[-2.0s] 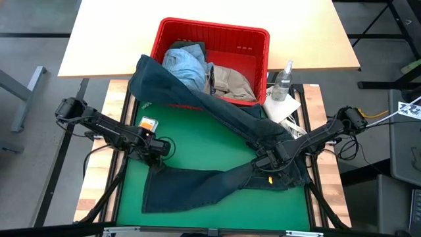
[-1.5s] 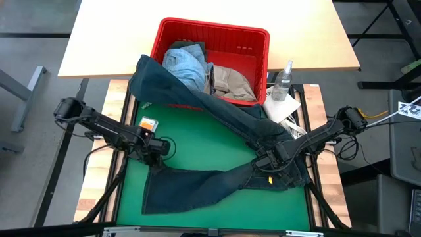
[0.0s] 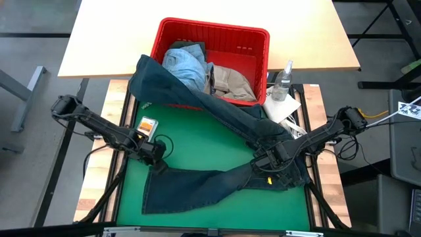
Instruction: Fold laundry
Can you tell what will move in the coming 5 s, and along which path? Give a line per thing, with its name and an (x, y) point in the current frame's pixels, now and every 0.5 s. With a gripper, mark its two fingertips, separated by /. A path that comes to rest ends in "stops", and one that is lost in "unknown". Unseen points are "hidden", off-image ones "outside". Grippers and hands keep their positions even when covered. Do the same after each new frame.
dark blue jeans: (216, 140) (216, 140) (216, 140) (216, 141) (216, 141) (213, 137) (216, 137) (220, 136) (226, 135) (228, 132) (229, 130)
left gripper: (155, 173)/(157, 174) (154, 174)/(156, 175) (153, 175)/(156, 176) (153, 176)/(156, 177) (150, 177)/(153, 178) (141, 171)/(144, 172) (153, 172)/(155, 173) (175, 168)/(178, 168) (213, 156)/(216, 155) (238, 155)/(240, 153) (258, 158)/(260, 156)
right gripper: (257, 166)/(258, 169) (256, 166)/(257, 170) (256, 167)/(257, 170) (255, 167)/(257, 170) (255, 166)/(256, 170) (254, 166)/(255, 169) (254, 165)/(257, 170) (258, 162)/(261, 168) (266, 156)/(270, 163) (271, 152)/(275, 159) (273, 151)/(277, 159)

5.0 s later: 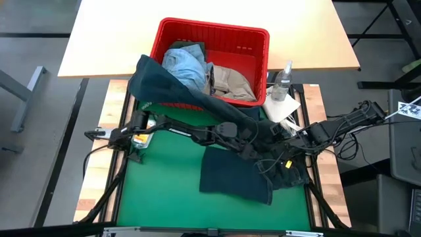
dark blue jeans: (229, 130) (229, 130) (229, 129) (229, 129) (229, 129) (229, 129) (229, 129) (226, 130) (220, 132) stops
left gripper: (258, 158)/(260, 156) (257, 155)/(259, 153) (256, 152)/(259, 150) (251, 154)/(258, 149) (245, 151)/(252, 147) (228, 154)/(236, 151) (208, 173)/(215, 172) (194, 173)/(198, 174) (175, 172)/(178, 174) (169, 175)/(171, 180) (184, 176)/(185, 181)

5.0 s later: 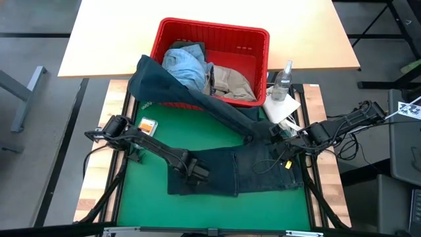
dark blue jeans: (220, 132) (220, 132) (215, 138) (210, 144) (208, 146) (208, 146) (204, 147) stops
left gripper: (184, 176)/(185, 181) (182, 182)/(185, 184) (176, 185)/(179, 187) (171, 189)/(174, 191) (172, 192)/(176, 194) (178, 196)/(182, 197) (187, 192)/(191, 191) (198, 185)/(203, 183) (209, 178)/(214, 176) (218, 170)/(223, 168) (216, 173)/(221, 171)
right gripper: (273, 151)/(277, 159) (273, 151)/(277, 159) (273, 152)/(277, 159) (273, 152)/(277, 159) (270, 154)/(274, 161) (266, 158)/(270, 165) (254, 163)/(257, 168) (253, 163)/(256, 168) (256, 163)/(259, 167) (255, 161)/(258, 166) (254, 160)/(256, 164)

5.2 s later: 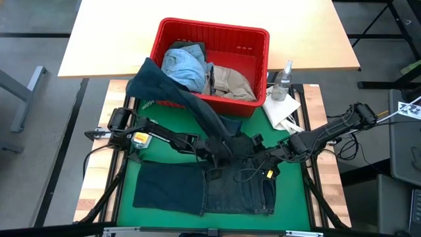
left gripper: (213, 176)/(218, 175) (211, 174)/(216, 173) (209, 172)/(214, 171) (208, 171)/(213, 170) (210, 176)/(216, 174) (212, 177)/(218, 176) (212, 177)/(218, 176) (212, 177)/(218, 176) (212, 177)/(217, 175) (207, 173)/(212, 172) (210, 167)/(215, 166)
right gripper: (253, 159)/(256, 164) (258, 163)/(260, 168) (262, 166)/(264, 172) (267, 170)/(268, 177) (272, 180)/(273, 188) (274, 194)/(275, 202) (270, 193)/(272, 202) (269, 193)/(271, 202) (264, 193)/(264, 200) (264, 190)/(263, 195) (267, 186)/(267, 189)

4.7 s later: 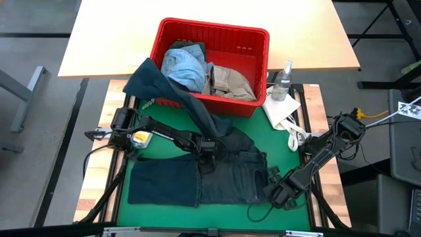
left gripper: (205, 172)/(210, 170) (213, 164)/(218, 162) (222, 165)/(227, 164) (221, 167)/(226, 166) (221, 168)/(226, 167) (222, 169)/(227, 167) (222, 169)/(227, 168) (221, 166)/(226, 165) (216, 165)/(222, 164) stops
right gripper: (264, 189)/(263, 192) (270, 183)/(269, 187) (267, 177)/(267, 181) (262, 168)/(263, 173) (262, 159)/(263, 166) (268, 160)/(270, 166) (273, 160)/(276, 165) (274, 160)/(278, 165) (274, 158)/(278, 164) (264, 155)/(268, 162) (276, 174)/(278, 182)

